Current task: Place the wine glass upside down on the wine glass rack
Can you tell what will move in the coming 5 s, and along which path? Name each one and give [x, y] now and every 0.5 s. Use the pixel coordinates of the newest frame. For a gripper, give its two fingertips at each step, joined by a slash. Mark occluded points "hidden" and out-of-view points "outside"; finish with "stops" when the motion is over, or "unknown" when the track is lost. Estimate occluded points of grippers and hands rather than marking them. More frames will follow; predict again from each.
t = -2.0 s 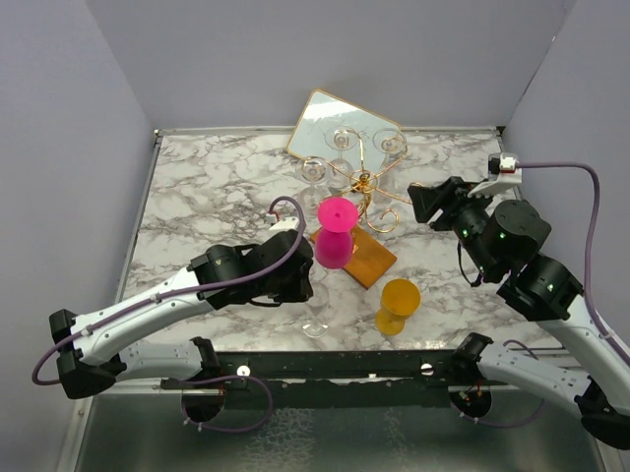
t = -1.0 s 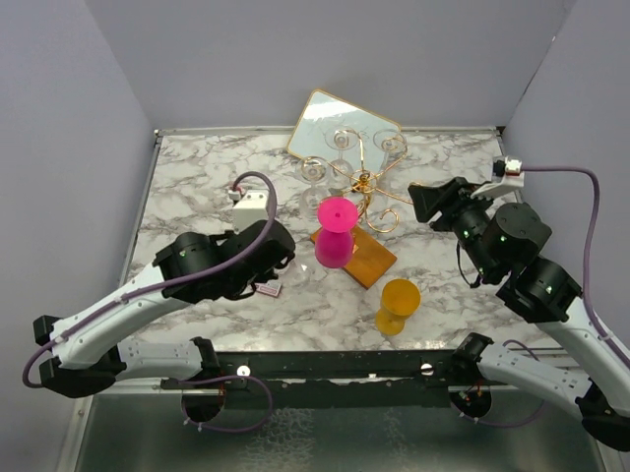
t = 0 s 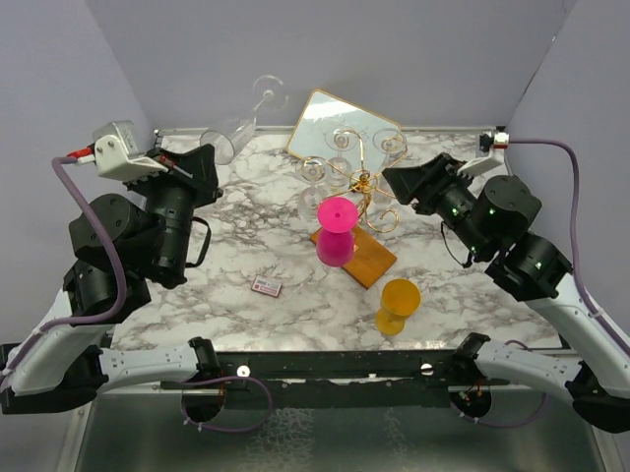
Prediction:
clear wine glass: [240, 126] [312, 111] [352, 112] [358, 116] [367, 123] [402, 135] [459, 156] [472, 186] [461, 204] [452, 210] [450, 217]
robot's left gripper: [213, 146]/[214, 146] [283, 132]/[283, 132] [308, 136]/[308, 136] [311, 138]/[311, 138] [316, 145]/[316, 145] [315, 158]/[330, 157] [347, 143]/[369, 146] [406, 163]/[427, 171] [432, 182]/[448, 183] [439, 203]/[448, 201] [442, 202]/[444, 200]
robot's right gripper: [386, 170]/[400, 174] [359, 146]/[370, 154] [378, 105]/[380, 124] [385, 94]/[381, 114] [385, 91]/[383, 95] [419, 96]/[419, 97] [479, 109]/[482, 109] [465, 167]/[469, 165] [448, 197]/[451, 195] [438, 199]/[441, 196] [437, 210]/[440, 208]

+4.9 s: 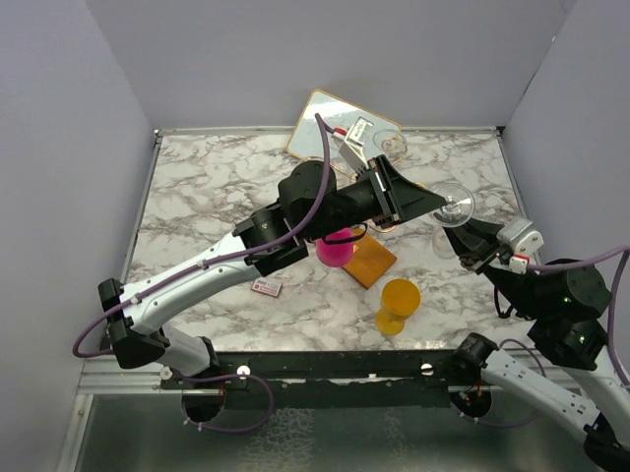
clear wine glass: [451, 216] [446, 218] [431, 224] [408, 217] [389, 211] [376, 210] [370, 218] [372, 231] [380, 231] [383, 219] [379, 223]
robot's left gripper: [441, 201]/[445, 200] [445, 203]/[445, 203] [433, 202]/[433, 202] [400, 190]/[400, 190] [385, 187]/[385, 187] [373, 187]/[373, 186] [369, 192]/[369, 192] [371, 206]/[371, 205] [384, 211]/[384, 211] [391, 196]/[392, 195] [389, 205]/[391, 204]
robot's right gripper: [437, 209]/[440, 207] [431, 220]/[442, 210] [448, 240]/[466, 221] [467, 240]/[486, 221] [471, 237]/[490, 216] [460, 231]/[479, 212] [450, 223]/[469, 205] [449, 218]/[467, 201] [446, 215]/[464, 200] [452, 214]/[471, 200] [455, 214]/[473, 200]

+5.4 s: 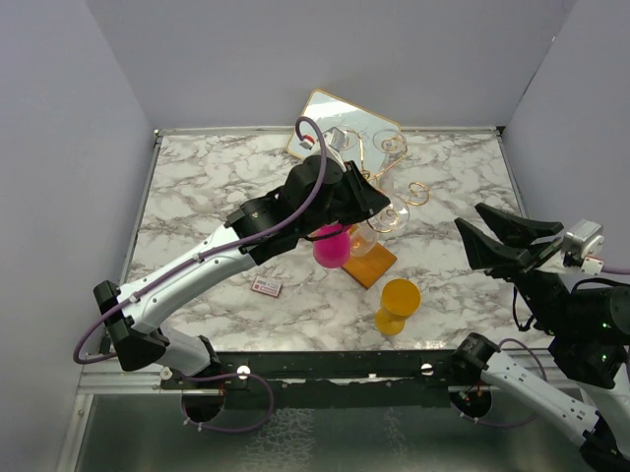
clear wine glass: [376, 228] [380, 242] stops
yellow wine glass: [398, 305] [398, 305] [398, 305] [398, 305] [392, 301] [383, 295] [381, 293] [386, 288] [410, 274] [445, 230] [476, 178]
robot's left gripper: [383, 202]/[388, 200] [380, 204]/[386, 202] [376, 183]/[389, 180] [356, 164]/[381, 166] [322, 148]/[350, 151] [315, 145]/[343, 147] [307, 145]/[336, 146] [302, 146]/[330, 147] [299, 145]/[329, 146] [332, 151]/[361, 152] [385, 153]/[411, 149]
robot's right gripper: [458, 215]/[476, 202] [457, 216]/[474, 204] [452, 207]/[465, 201] [427, 259]/[444, 261] [421, 305]/[438, 307] [414, 294]/[430, 296] [399, 282]/[413, 284] [406, 280]/[408, 280] [436, 272]/[438, 272] [472, 236]/[474, 237] [520, 177]/[522, 178]

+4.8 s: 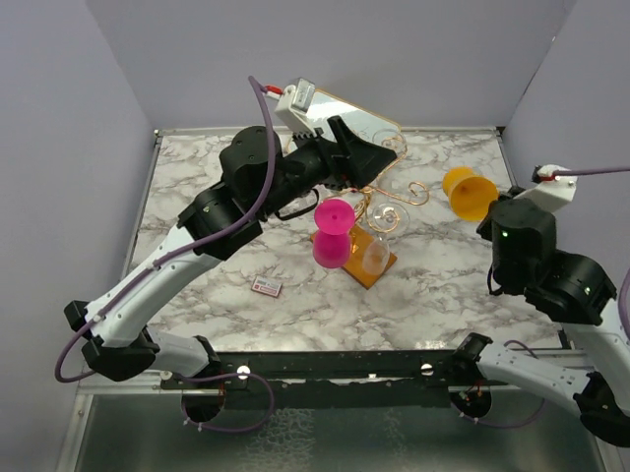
yellow wine glass: [470, 194] [485, 152] [490, 130] [479, 131] [467, 131] [455, 132] [433, 123] [421, 119] [425, 126] [436, 141] [440, 152]
robot's left gripper: [368, 152]/[394, 152] [415, 147]/[435, 136] [447, 119]/[460, 105] [440, 116]/[452, 101] [447, 111]/[455, 101] [447, 98]/[448, 97] [415, 85]/[416, 84] [419, 84]/[420, 84] [434, 111]/[436, 114] [446, 132]/[447, 135] [450, 148]/[451, 152]
robot's right gripper: [496, 202]/[498, 203] [527, 157]/[529, 158] [524, 156]/[526, 157] [510, 159]/[511, 159] [499, 158]/[500, 158] [484, 166]/[488, 166] [473, 200]/[488, 196] [478, 172]/[489, 174] [475, 158]/[482, 162] [471, 145]/[471, 148] [448, 150]/[448, 151]

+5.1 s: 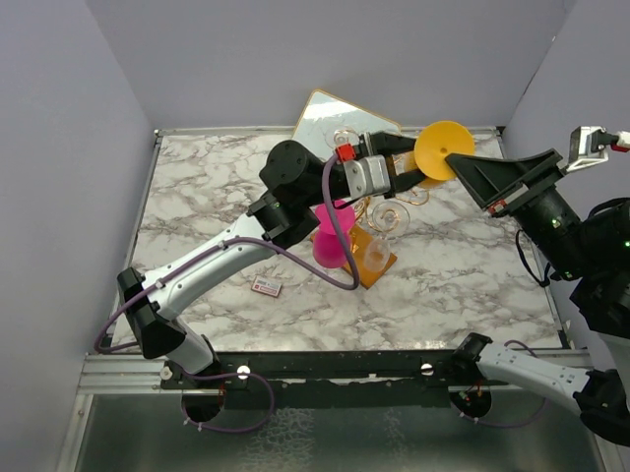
yellow wine glass: [440, 154] [463, 161] [443, 163] [418, 167] [407, 181] [404, 195] [417, 210] [427, 215] [424, 214] [418, 212] [412, 211]
robot's left gripper: [449, 143]/[452, 159] [404, 130]/[424, 170] [349, 126]/[378, 152] [334, 142]/[362, 163] [322, 141]/[351, 161] [316, 143]/[346, 161] [314, 142]/[344, 159] [313, 144]/[343, 160] [312, 143]/[342, 159] [312, 144]/[343, 159] [294, 154]/[329, 167]
robot's right gripper: [449, 152]/[449, 153] [468, 156]/[468, 157] [433, 158]/[435, 159] [408, 161]/[410, 162] [396, 175]/[398, 176] [399, 184]/[400, 185] [413, 194]/[414, 195] [425, 195]/[426, 197] [427, 189]/[429, 191] [428, 182]/[436, 196] [445, 182]/[464, 204]

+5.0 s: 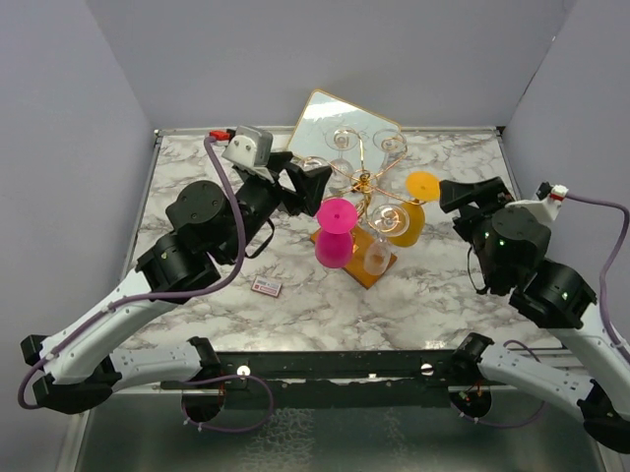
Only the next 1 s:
robot's left gripper: [294, 154]/[330, 167] [232, 172]/[274, 178] [184, 185]/[229, 183]
robot's right gripper: [445, 182]/[463, 204] [469, 203]/[503, 220] [513, 208]/[551, 229]

